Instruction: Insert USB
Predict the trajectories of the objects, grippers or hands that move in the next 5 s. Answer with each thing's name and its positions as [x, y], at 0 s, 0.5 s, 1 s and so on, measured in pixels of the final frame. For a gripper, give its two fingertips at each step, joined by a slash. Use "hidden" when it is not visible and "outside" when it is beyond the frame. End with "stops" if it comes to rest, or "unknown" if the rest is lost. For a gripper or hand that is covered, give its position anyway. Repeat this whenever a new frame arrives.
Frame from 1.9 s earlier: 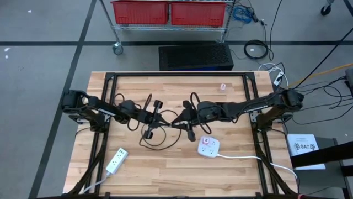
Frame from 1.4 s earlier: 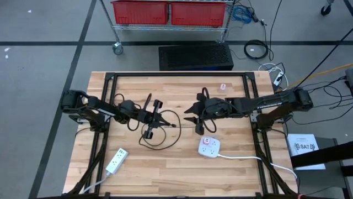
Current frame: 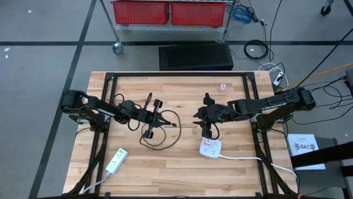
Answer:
square white power strip with USB adapter: [210, 148] [211, 149] [211, 148] [212, 148] [213, 149] [213, 149] [214, 149] [215, 149] [216, 150] stops
robot's left gripper: [170, 124]/[170, 124] [170, 123]/[170, 123] [170, 123]/[170, 123] [170, 123]/[170, 123] [170, 123]/[170, 123] [170, 123]/[170, 123] [170, 123]/[170, 123] [172, 120]/[172, 120] [175, 111]/[175, 111] stops
robot's right gripper: [193, 122]/[194, 117] [191, 124]/[192, 120] [191, 124]/[192, 119] [191, 121]/[192, 117] [191, 121]/[192, 117] [191, 121]/[192, 117] [191, 121]/[192, 117] [190, 120]/[191, 115] [191, 109]/[193, 103] [189, 107]/[192, 100] [188, 106]/[191, 99]

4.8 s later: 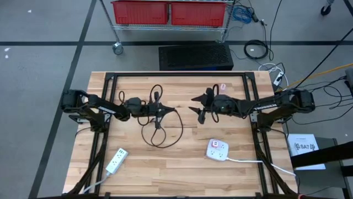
robot's right gripper: [189, 107]/[191, 100] [192, 108]/[194, 103] [198, 103]/[199, 100] [198, 104]/[198, 103] [197, 108]/[198, 103] [197, 107]/[198, 102] [191, 110]/[192, 104] [181, 111]/[183, 105] [174, 109]/[177, 104] [176, 106]/[176, 106] [179, 103]/[179, 103]

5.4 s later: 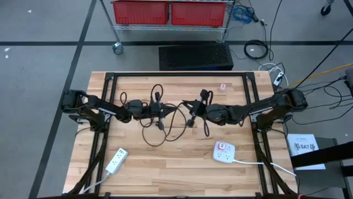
black USB cable: [165, 126] [168, 125] [172, 127] [176, 130] [178, 132] [179, 134] [181, 135] [184, 137] [188, 141] stops
square white power strip with USB adapter: [224, 152] [224, 152] [224, 153] [225, 153] [226, 155] [227, 156] stops
robot's left gripper: [177, 108]/[177, 108] [177, 108]/[177, 112] [177, 107]/[177, 112] [177, 107]/[177, 112] [177, 107]/[177, 112] [177, 107]/[177, 112] [177, 110]/[178, 115] [188, 126]/[188, 126] [202, 141]/[202, 141] [208, 149]/[208, 150] [209, 147]/[209, 147]
robot's right gripper: [182, 102]/[182, 102] [192, 102]/[192, 102] [199, 119]/[199, 119] [214, 135]/[214, 135] [219, 141]/[219, 141] [219, 144]/[219, 144] [221, 149]/[221, 149] [219, 147]/[219, 147] [220, 147]/[220, 147] [220, 146]/[220, 146] [222, 148]/[222, 148]

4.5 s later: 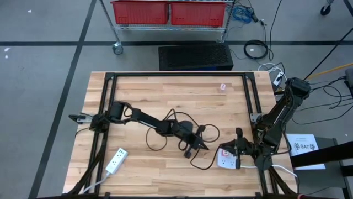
black USB cable: [190, 142] [190, 141] [189, 139] [188, 137] [187, 136] [184, 136] [185, 134] stops
square white power strip with USB adapter: [228, 159] [228, 159] [227, 154] [226, 150] [226, 147] stops
robot's left gripper: [208, 149]/[208, 150] [209, 147]/[209, 147] [206, 146]/[206, 146] [205, 141]/[205, 141] [205, 141]/[205, 141] [202, 141]/[202, 141] [194, 137]/[194, 137] stops
robot's right gripper: [220, 146]/[220, 146] [222, 148]/[222, 148] [226, 159]/[226, 159] [228, 154]/[228, 154] [220, 146]/[220, 146] [221, 144]/[221, 144] [223, 136]/[223, 136] stops

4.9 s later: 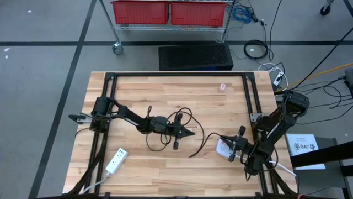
black USB cable: [185, 132] [183, 134] [182, 134] [180, 133] [179, 131] [176, 134] [173, 134] stops
robot's left gripper: [195, 134]/[195, 134] [195, 134]/[195, 134] [195, 130]/[195, 130] [174, 117]/[174, 117] [174, 118]/[174, 118] [174, 112]/[174, 112] [174, 111]/[174, 111] [183, 116]/[183, 117] [183, 118]/[183, 122] [192, 114]/[192, 120] [190, 116]/[190, 116]
robot's right gripper: [221, 137]/[221, 137] [220, 138]/[220, 138] [219, 135]/[219, 135] [217, 129]/[217, 129] [212, 124]/[212, 124] [196, 128]/[196, 128] [184, 125]/[184, 125] [185, 118]/[185, 118] stops

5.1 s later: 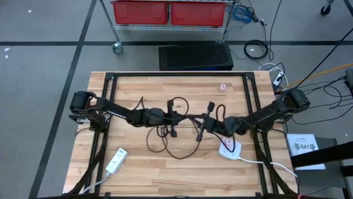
square white power strip with USB adapter: [229, 149] [229, 149] [230, 149] [224, 148] [210, 144] [199, 138] [201, 139] stops
robot's left gripper: [188, 116]/[188, 116] [181, 116]/[181, 116] [178, 117]/[178, 117] [178, 118]/[178, 118] [179, 120]/[179, 121] [179, 120]/[179, 121] [178, 118]/[178, 118] [175, 112]/[175, 112] [174, 111]/[174, 111] [178, 112]/[178, 112] [179, 112]/[179, 112]
robot's right gripper: [187, 116]/[187, 115] [205, 132]/[205, 129] [226, 150]/[226, 150] [228, 149]/[228, 149] [211, 144]/[211, 144] [200, 138]/[200, 138] [199, 140]/[199, 140] [196, 142]/[196, 141] [187, 134]/[187, 129] [185, 124]/[186, 118] [183, 119]/[183, 118]

